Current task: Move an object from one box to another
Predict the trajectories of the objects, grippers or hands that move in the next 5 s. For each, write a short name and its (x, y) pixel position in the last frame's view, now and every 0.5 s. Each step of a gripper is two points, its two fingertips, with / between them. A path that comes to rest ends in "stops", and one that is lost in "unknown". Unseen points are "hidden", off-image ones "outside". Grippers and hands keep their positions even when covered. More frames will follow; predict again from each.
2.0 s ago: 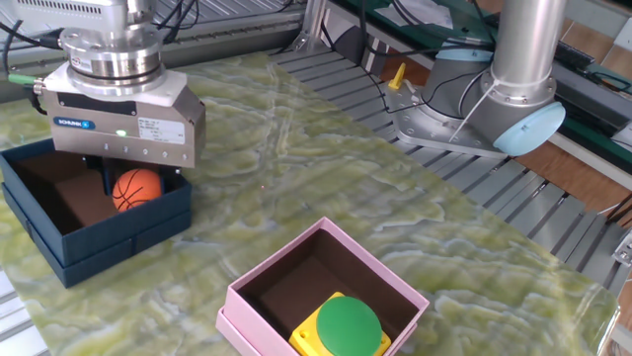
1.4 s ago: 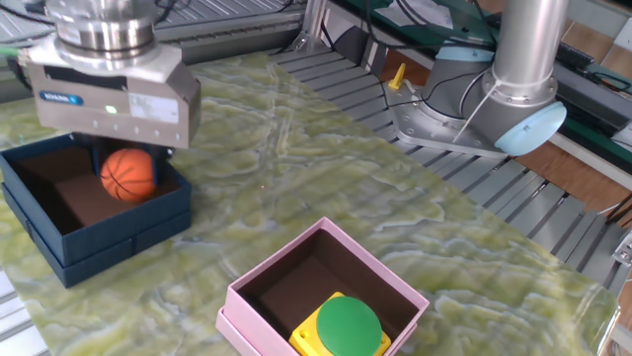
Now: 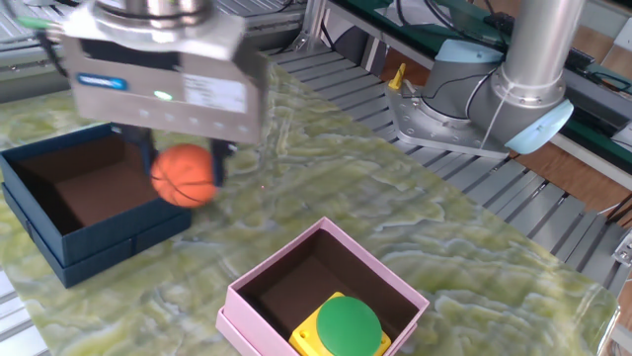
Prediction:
small orange basketball: (185, 176) (240, 202) (287, 236) (295, 256) (286, 268) (286, 272) (275, 308) stops
robot gripper: (150, 174)/(219, 185) (204, 201)/(274, 214) (250, 232)/(319, 250) (258, 252)/(327, 270) (250, 265)/(318, 282) (250, 270)/(319, 287) (252, 269)/(326, 285) (201, 240)/(269, 251) (151, 211)/(212, 218) (101, 182)/(155, 184) (84, 186)/(124, 185)

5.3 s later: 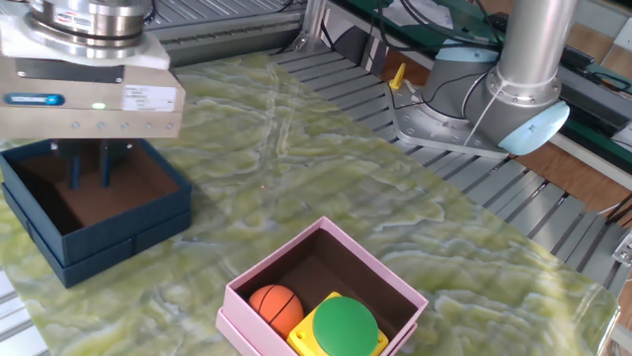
robot gripper: (74, 188)/(106, 186) (80, 191)/(130, 184) (87, 203)/(135, 196) (91, 212)/(137, 202) (93, 218)/(138, 205) (99, 217)/(144, 204) (106, 215)/(149, 201) (111, 214)/(152, 199) (115, 219)/(157, 204) (111, 218)/(154, 203) (106, 218)/(148, 202)

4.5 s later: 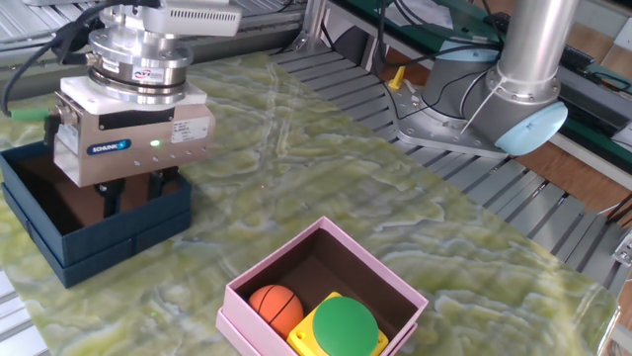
robot gripper: (111, 218)/(154, 203) (106, 218)/(148, 202) (101, 214)/(150, 198) (97, 211)/(152, 195) (97, 214)/(155, 196) (98, 218)/(157, 198) (99, 221)/(159, 199) (103, 224)/(163, 202) (105, 228)/(165, 205) (105, 231)/(166, 209) (106, 233)/(166, 212)

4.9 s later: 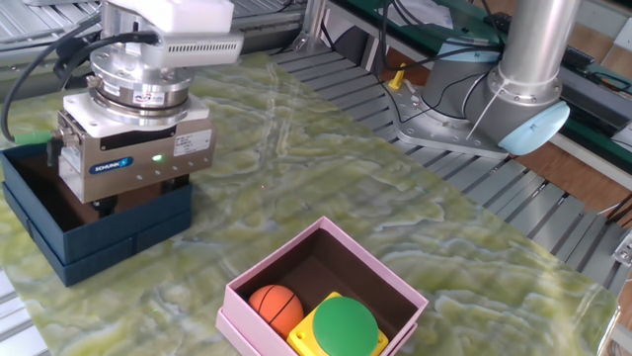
robot gripper: (106, 233)/(166, 212) (110, 232)/(165, 213) (113, 231)/(165, 214) (116, 230)/(167, 213) (123, 229)/(172, 213) (123, 229)/(169, 214) (123, 229)/(165, 215) (123, 226)/(157, 215) (123, 223)/(151, 215) (125, 218)/(152, 209) (121, 203)/(143, 197)

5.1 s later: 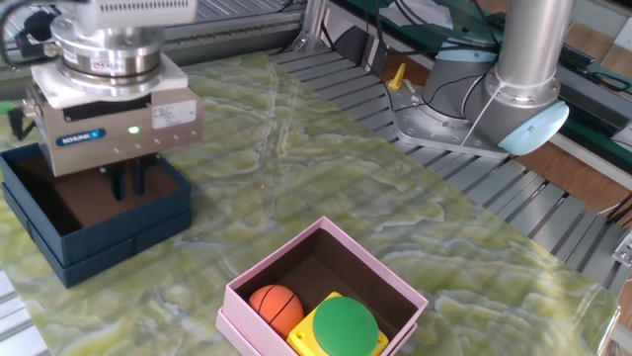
robot gripper: (120, 199)/(139, 194) (116, 205)/(145, 195) (113, 211)/(151, 197) (111, 215)/(155, 199) (107, 219)/(158, 199) (103, 224)/(164, 200) (103, 228)/(165, 204) (107, 230)/(167, 208) (114, 226)/(158, 210) (120, 224)/(158, 210) (120, 212)/(157, 200)

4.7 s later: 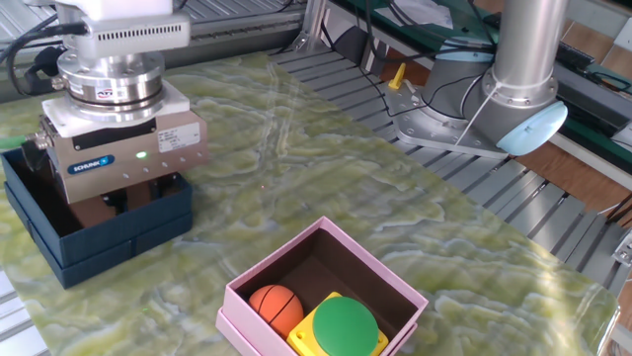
small black and white soccer ball: hidden hidden hidden (131, 168) (187, 196) (244, 223) (272, 236) (300, 249) (317, 259) (318, 288) (338, 302)
robot gripper: (122, 222)/(158, 210) (119, 206)/(156, 193) (115, 189)/(154, 177) (113, 175)/(152, 164) (167, 198)/(209, 194) (221, 220)/(265, 223) (250, 232)/(292, 239) (280, 244)/(319, 255) (298, 254)/(336, 268) (288, 257)/(333, 274) (285, 258)/(332, 275)

